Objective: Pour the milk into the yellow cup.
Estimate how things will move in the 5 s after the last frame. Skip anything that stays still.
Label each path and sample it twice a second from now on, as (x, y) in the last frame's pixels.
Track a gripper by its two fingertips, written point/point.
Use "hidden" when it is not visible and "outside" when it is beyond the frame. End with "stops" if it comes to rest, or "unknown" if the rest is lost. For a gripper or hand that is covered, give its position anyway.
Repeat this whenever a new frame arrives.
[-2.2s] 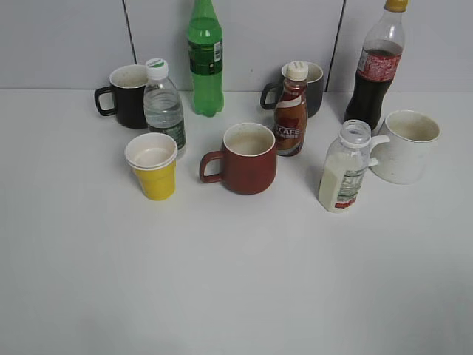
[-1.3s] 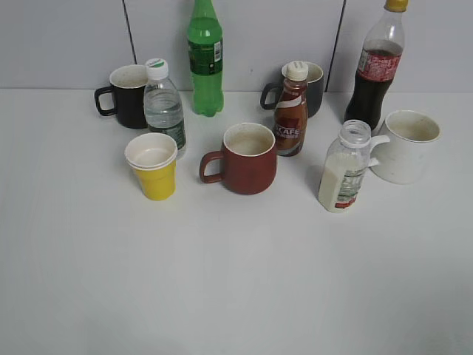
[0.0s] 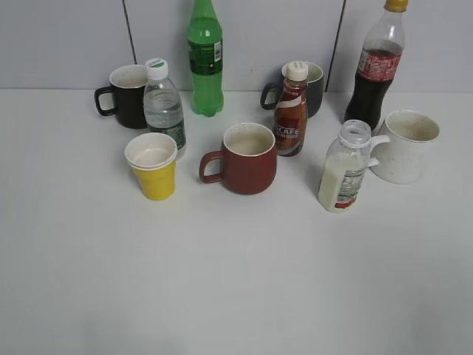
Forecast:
yellow paper cup: (152, 166) (152, 166) (152, 166) (152, 166) (152, 166) (152, 166) (152, 164) (151, 159) (148, 156) (146, 153) (145, 153)
robot's left gripper: outside outside (5, 82)/(36, 87) (74, 151)/(98, 162) (98, 176)/(127, 192) (121, 170)/(148, 189) (147, 163)/(172, 181) (153, 156)/(175, 171) (159, 158)/(176, 171) (154, 150)/(172, 165) (150, 151)/(168, 167)
robot's right gripper: outside outside (417, 87)/(467, 80) (374, 146)/(413, 136) (349, 171)/(386, 157) (338, 201)/(375, 186) (340, 202)/(377, 187) (340, 202)/(378, 187) (338, 202)/(376, 188) (330, 208)/(365, 195) (325, 195)/(360, 184)

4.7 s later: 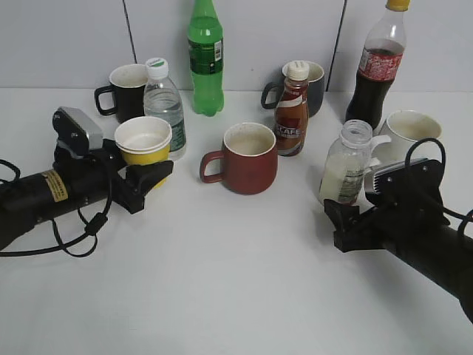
yellow paper cup: (145, 152) (146, 154) (147, 154) (149, 152) (150, 148) (171, 155) (198, 166) (225, 177) (232, 179) stops
open milk bottle: (346, 166) (347, 166) (347, 165) (343, 157) (336, 141) (323, 129) (307, 119) (291, 109) (284, 105) (279, 103) (275, 102)
robot's left gripper: (152, 151)/(169, 165) (153, 152)/(170, 168) (155, 152)/(172, 169) (156, 153)/(172, 170) (160, 147)/(176, 165) (203, 161)/(217, 182) (233, 174)/(247, 199) (245, 177)/(258, 204) stops
robot's right gripper: (329, 206)/(364, 193) (321, 180)/(357, 170) (319, 179)/(348, 171) (321, 179)/(347, 171) (315, 158)/(341, 146) (290, 133)/(313, 112) (266, 125)/(281, 95) (269, 120)/(276, 87) (267, 111)/(272, 76) (266, 108)/(269, 73) (265, 104)/(267, 70)

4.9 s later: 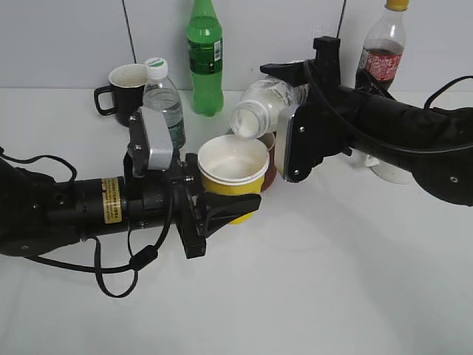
yellow paper cup: (234, 178) (235, 181) (236, 184) (236, 184) (236, 184) (236, 184) (236, 184) (236, 184) (236, 184) (236, 184) (223, 174)
open milk bottle: (276, 102) (273, 102) (271, 102) (271, 102) (271, 102) (270, 102) (269, 102) (268, 103) (267, 103) (269, 99) (284, 86)
robot's right gripper: (265, 104)/(267, 70) (265, 99)/(266, 66) (264, 98)/(265, 65) (264, 98)/(265, 64) (264, 98)/(265, 64) (264, 97)/(264, 64) (264, 97)/(264, 64) (265, 96)/(264, 64) (265, 96)/(264, 64) (264, 97)/(265, 63) (264, 93)/(274, 59)

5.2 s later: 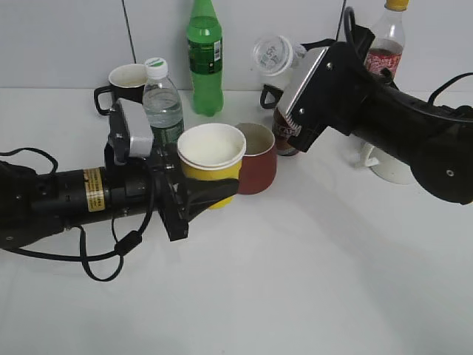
yellow paper cup: (212, 165) (154, 141) (138, 136) (142, 156) (148, 168) (148, 172) stops
open milk bottle: (294, 78) (322, 82) (340, 124) (338, 141) (340, 142) (342, 141) (341, 153) (342, 164) (347, 165) stops
robot's left gripper: (223, 163)/(234, 183) (167, 141)/(181, 157) (149, 137)/(165, 149) (151, 154)/(167, 165) (156, 173)/(170, 183) (153, 174)/(174, 188) (148, 173)/(171, 189) (140, 179)/(165, 195) (128, 184)/(154, 199) (114, 185)/(142, 199) (98, 184)/(128, 200)
robot's right gripper: (274, 83)/(293, 52) (296, 106)/(323, 91) (313, 146)/(340, 135) (314, 159)/(340, 150) (314, 159)/(341, 149) (317, 158)/(344, 149) (317, 171)/(344, 162) (318, 177)/(346, 168) (321, 183)/(352, 172) (325, 185)/(357, 174) (335, 198)/(368, 187)

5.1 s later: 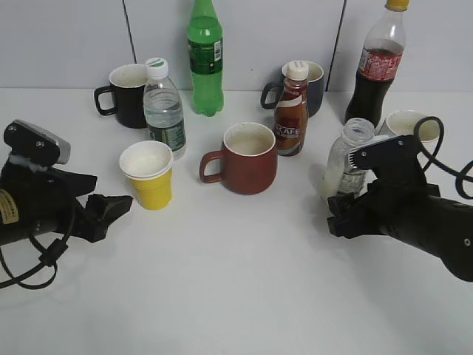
robot's left gripper: (95, 185)/(126, 201) (66, 196)/(104, 207) outside/(20, 200) outside outside outside outside outside stops
robot's right gripper: (336, 204)/(369, 193) (346, 222)/(382, 213) (385, 256)/(423, 238) outside outside outside outside outside outside stops

